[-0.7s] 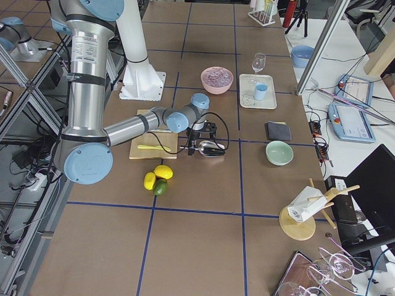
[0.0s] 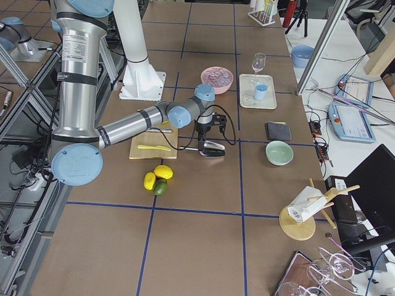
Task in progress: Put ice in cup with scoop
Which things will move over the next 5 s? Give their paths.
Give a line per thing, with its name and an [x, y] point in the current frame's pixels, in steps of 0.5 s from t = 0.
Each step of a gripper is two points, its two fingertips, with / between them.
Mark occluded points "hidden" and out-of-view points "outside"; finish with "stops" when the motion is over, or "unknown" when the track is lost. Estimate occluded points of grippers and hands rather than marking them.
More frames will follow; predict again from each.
robot's right gripper: [201, 137]/[200, 151] [212, 143]/[215, 159] [213, 165]/[218, 184] [210, 189]/[214, 211] [208, 191]/[210, 213] [206, 180]/[207, 202] [207, 180]/[208, 202] [207, 180]/[208, 203] [211, 181]/[213, 203] [214, 184]/[216, 206] [214, 185]/[214, 207]

